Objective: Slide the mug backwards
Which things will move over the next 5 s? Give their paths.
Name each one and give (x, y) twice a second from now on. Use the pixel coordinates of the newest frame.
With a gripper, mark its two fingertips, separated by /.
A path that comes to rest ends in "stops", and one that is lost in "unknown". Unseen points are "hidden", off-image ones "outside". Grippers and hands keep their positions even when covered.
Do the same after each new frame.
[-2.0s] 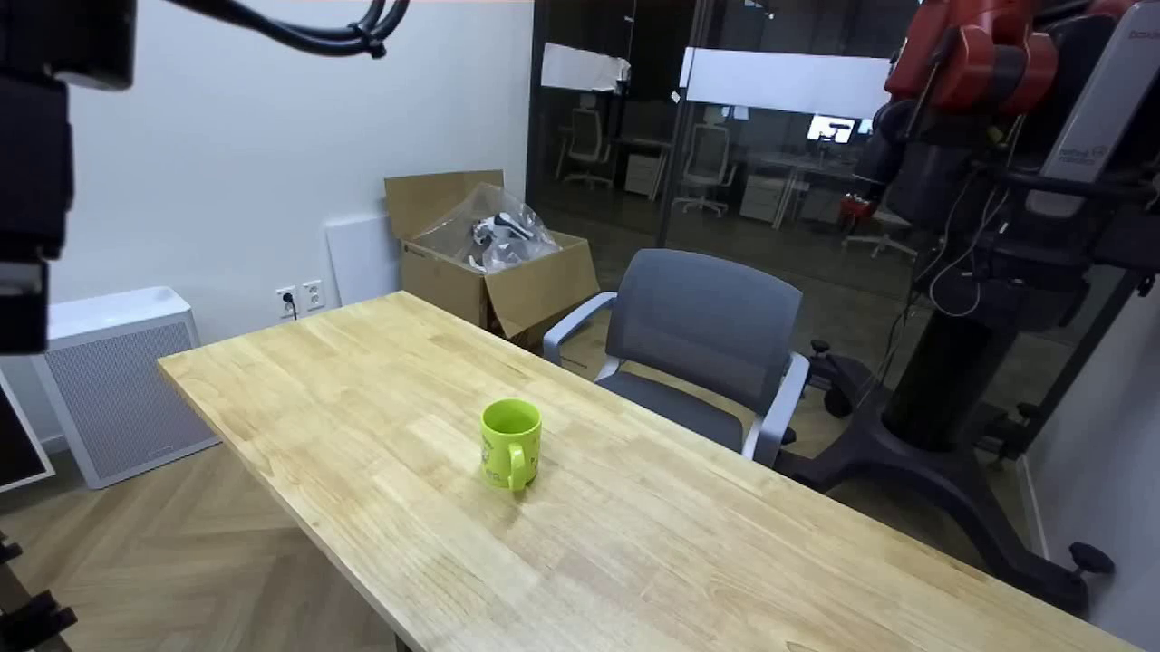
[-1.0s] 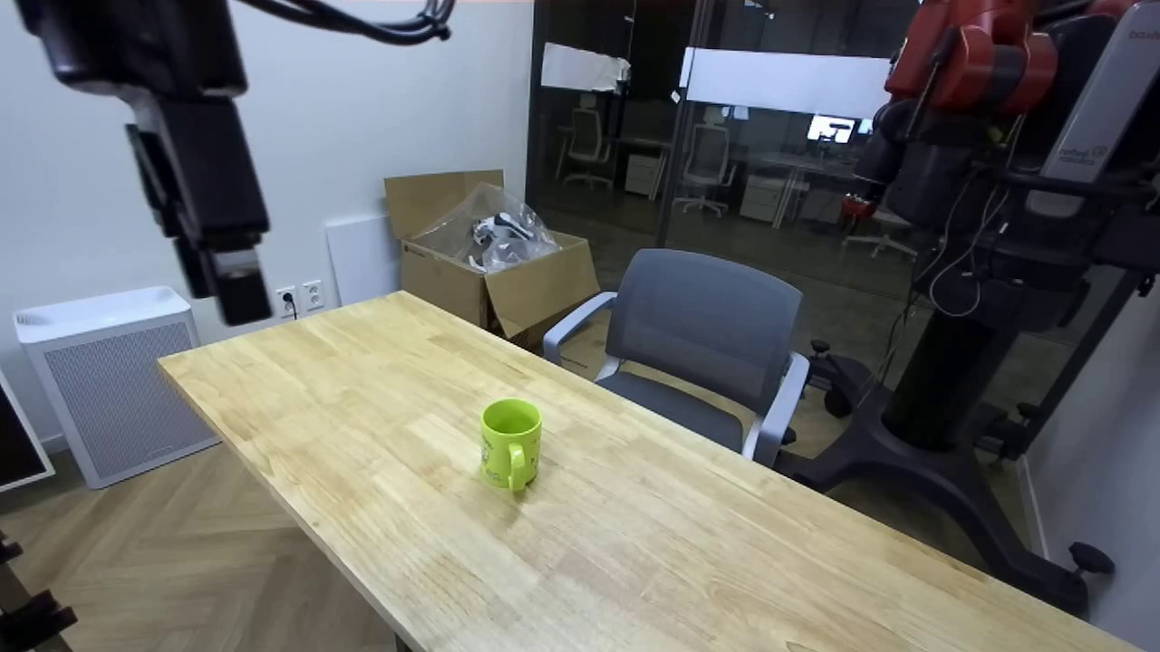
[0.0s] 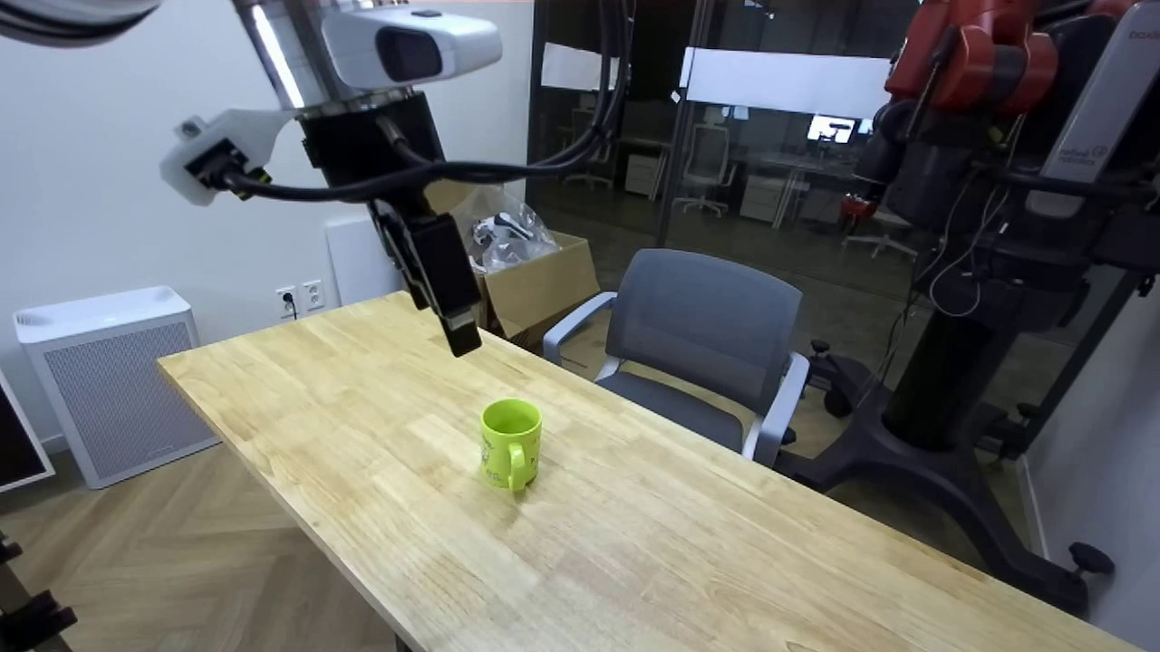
gripper: (470, 345)/(433, 303) (485, 394)/(446, 343) (523, 407)/(483, 358) (558, 414)/(509, 372) (585, 424)/(534, 384) (576, 427)/(520, 394) (597, 423)/(543, 399) (595, 433)/(536, 414) (594, 429)/(534, 416) (589, 424)/(529, 413) (579, 430)/(521, 418)

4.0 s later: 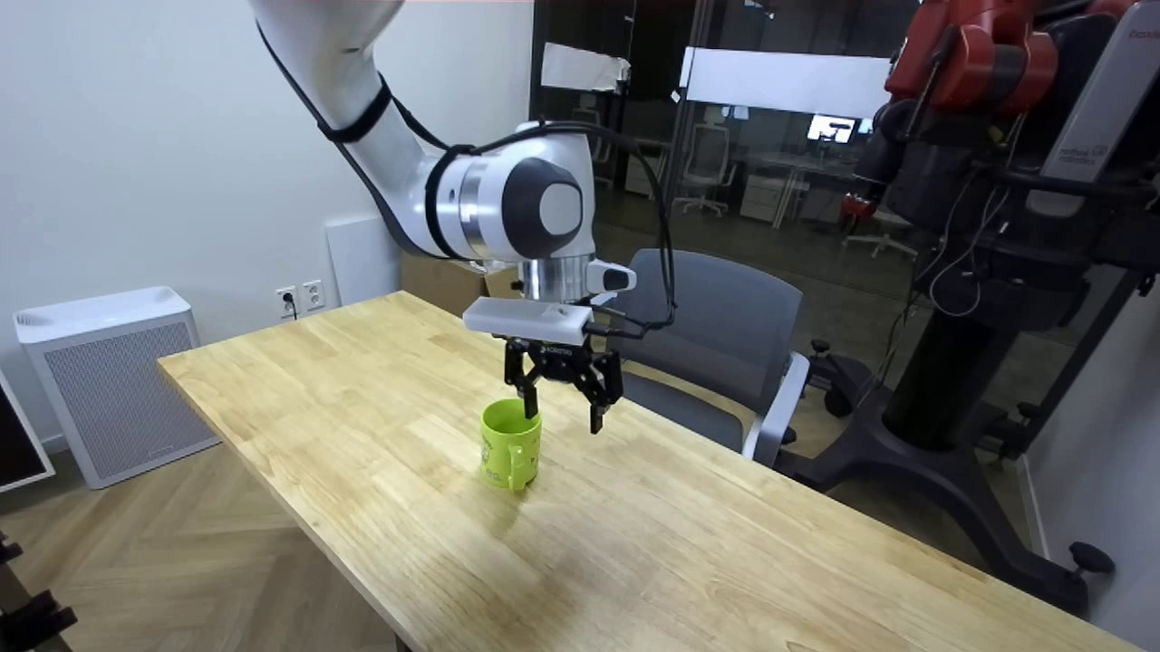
green mug: (511, 444) (511, 444) (511, 444) (511, 444) (509, 447) (508, 449) (509, 449) (509, 450) (509, 467) (508, 497) (517, 532)
gripper: (594, 429)/(534, 416) (589, 424)/(529, 413) (579, 430)/(521, 418) (571, 448)/(531, 440) (542, 443)/(532, 442) (538, 442)/(532, 441) (539, 441)/(532, 440) (539, 441)/(532, 441) (537, 446)/(530, 445) (534, 488)/(528, 485) (546, 545)/(540, 540)

